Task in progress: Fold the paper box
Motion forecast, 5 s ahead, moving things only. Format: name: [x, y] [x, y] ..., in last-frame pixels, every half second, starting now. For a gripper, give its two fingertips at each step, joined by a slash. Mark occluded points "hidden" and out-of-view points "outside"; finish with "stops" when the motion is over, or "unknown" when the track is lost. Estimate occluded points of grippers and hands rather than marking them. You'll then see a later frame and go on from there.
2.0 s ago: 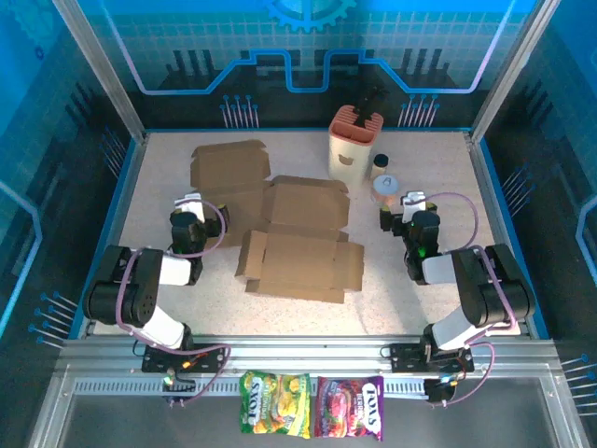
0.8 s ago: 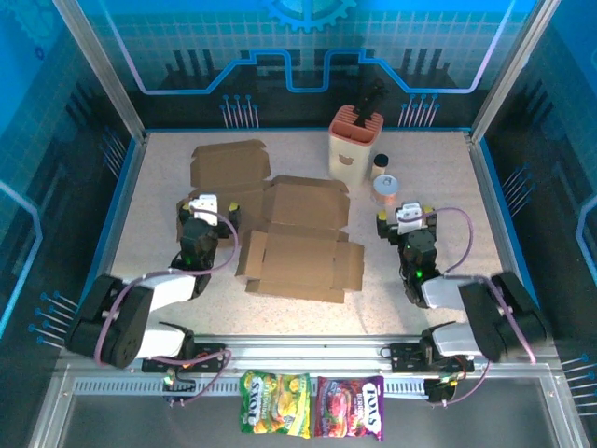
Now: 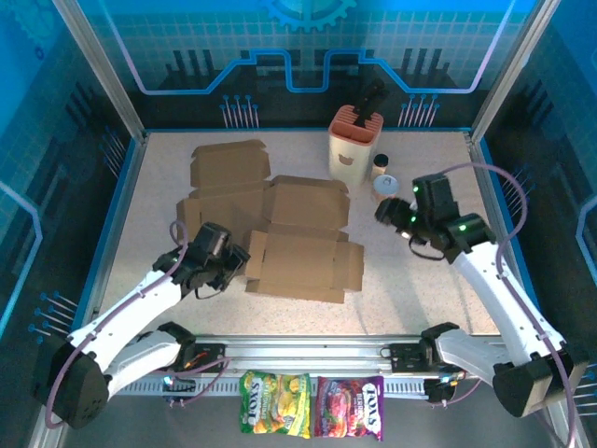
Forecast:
brown cardboard box: [302, 241] [302, 241] [303, 241] [304, 240] [307, 236] [308, 235] [307, 229] [307, 204] [329, 191] [350, 222] [348, 233]
robot's left gripper: [232, 274]/[245, 259] [246, 284]/[252, 268] [249, 274]/[252, 267] [250, 269]/[251, 269] [256, 257]/[256, 257] [259, 254]/[259, 254] [260, 256]/[260, 255] [251, 229]/[262, 206] [228, 204]/[247, 187] [228, 199]/[245, 183] [264, 222]/[286, 217]
robot's right gripper: [382, 212]/[401, 223] [357, 241]/[374, 254] [354, 243]/[369, 257] [347, 252]/[361, 267] [319, 268]/[331, 292] [309, 266]/[318, 288] [313, 263]/[313, 263] [317, 200]/[317, 201] [339, 170]/[339, 171] [365, 171]/[365, 172] [344, 178]/[344, 179]

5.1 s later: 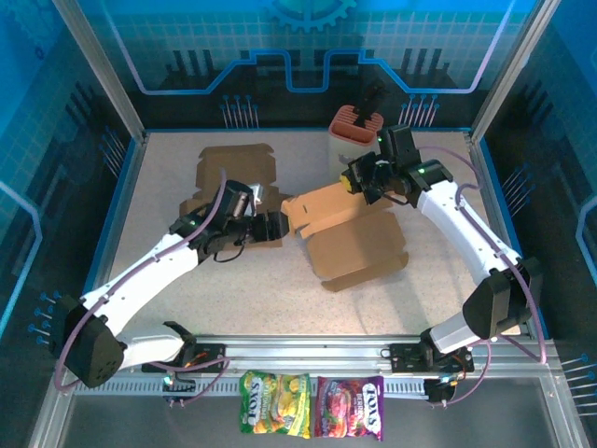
brown cardboard box: [347, 233] [347, 238] [346, 244] [349, 243] [352, 241] [351, 243] [350, 253] [354, 252] [358, 251] stops
robot's left gripper: [263, 228]/[286, 225] [268, 231]/[288, 233] [284, 230]/[285, 230] [288, 237]/[288, 238] [288, 239]/[288, 239] [287, 239]/[288, 239] [263, 222]/[279, 223] [264, 245]/[274, 246] [281, 252]/[291, 255] [300, 247]/[309, 252] [308, 245]/[318, 251]
robot's right gripper: [343, 180]/[343, 181] [342, 190]/[342, 191] [346, 195]/[346, 196] [343, 188]/[346, 202] [338, 194]/[340, 201] [338, 200]/[339, 200] [341, 212]/[341, 213] stops

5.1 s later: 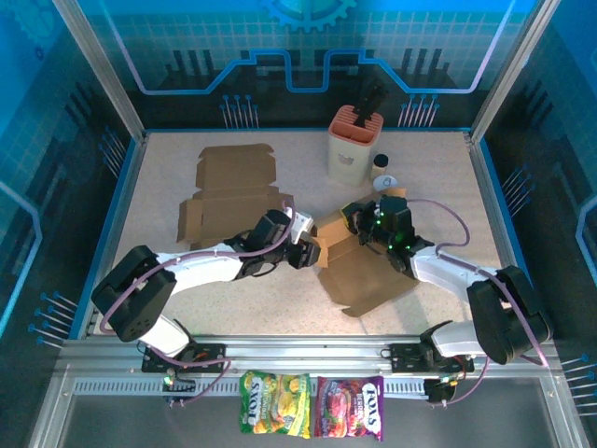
brown cardboard box: [362, 249] [363, 250] [365, 251] [364, 251] [363, 252] [363, 252] [364, 251] [349, 227] [337, 209] [325, 190] [323, 187]
robot's left gripper: [309, 245]/[319, 251] [314, 245]/[322, 249] [316, 246]/[324, 249] [314, 243]/[324, 246] [314, 240]/[324, 242] [317, 238]/[321, 238] [316, 236]/[317, 236] [302, 217]/[303, 217] [284, 195]/[284, 194] [289, 195]/[290, 195] [289, 196]/[290, 195]
robot's right gripper: [342, 210]/[342, 210] [344, 210]/[344, 211] [344, 210]/[344, 211] [346, 212]/[346, 212] [347, 210]/[347, 211] [349, 208]/[349, 209] [347, 206]/[347, 214] [389, 155]/[397, 174] [397, 139]/[408, 149] [373, 162]/[382, 170] [367, 164]/[376, 174]

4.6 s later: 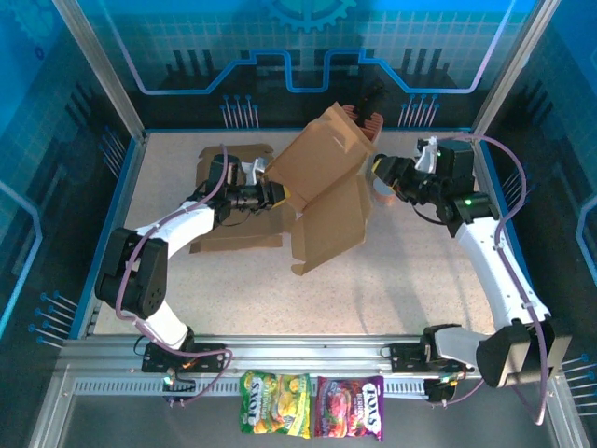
robot's right gripper: [374, 168]/[382, 177] [362, 164]/[371, 174] [357, 160]/[367, 170] [383, 111]/[390, 117] [346, 125]/[352, 129] [337, 132]/[343, 134] [331, 140]/[341, 140] [346, 128]/[356, 126] [337, 134]/[348, 134] [328, 145]/[337, 143] [325, 154]/[339, 148]

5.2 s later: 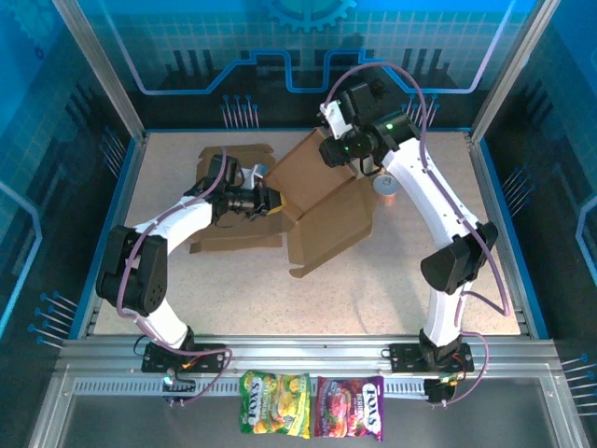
brown cardboard box: [319, 198] [326, 198] [323, 218] [315, 241] [314, 241] [316, 244] [319, 248] [324, 251] [328, 248] [333, 245] [342, 242]
robot's left gripper: [286, 204]/[286, 204] [289, 202]/[289, 201] [284, 221]/[284, 221] [280, 242]/[282, 241] [276, 239]/[281, 238] [282, 239]/[282, 239] [278, 240]/[287, 239] [285, 240]/[292, 240] [292, 247]/[293, 247] [289, 238]/[304, 238] [256, 202]/[268, 196]
robot's right gripper: [327, 155]/[340, 148] [346, 148]/[347, 147] [350, 181]/[351, 181] [349, 215]/[350, 215] [350, 223]/[351, 222] [352, 225]/[353, 225] [356, 230]/[357, 230] [360, 233]/[361, 233] [363, 237]/[364, 237] [370, 240]/[371, 240] [384, 255]/[385, 255]

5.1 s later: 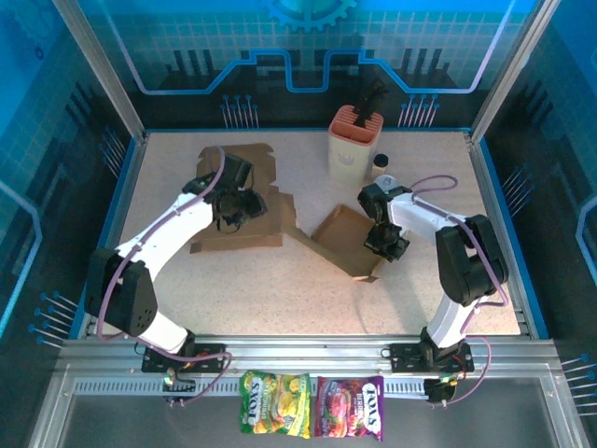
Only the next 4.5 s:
brown cardboard box: [344, 242] [347, 237] [345, 240] [345, 242] [347, 242] [349, 239] [351, 232] [354, 235] [357, 240] [360, 245]
robot's left gripper: [252, 216]/[262, 211] [287, 255]/[295, 251] [300, 245]/[307, 240] [306, 231]/[314, 227] [309, 229]/[317, 224] [308, 227]/[317, 222] [286, 221]/[301, 216] [295, 230]/[309, 234] [303, 229]/[316, 238] [313, 229]/[320, 235]
robot's right gripper: [386, 258]/[387, 258] [373, 270]/[373, 271] [347, 266]/[354, 279] [337, 210]/[353, 223] [316, 202]/[330, 208] [321, 205]/[322, 205] [344, 188]/[345, 189] [359, 193]/[359, 194] [363, 195]/[363, 196] [366, 197]/[366, 197]

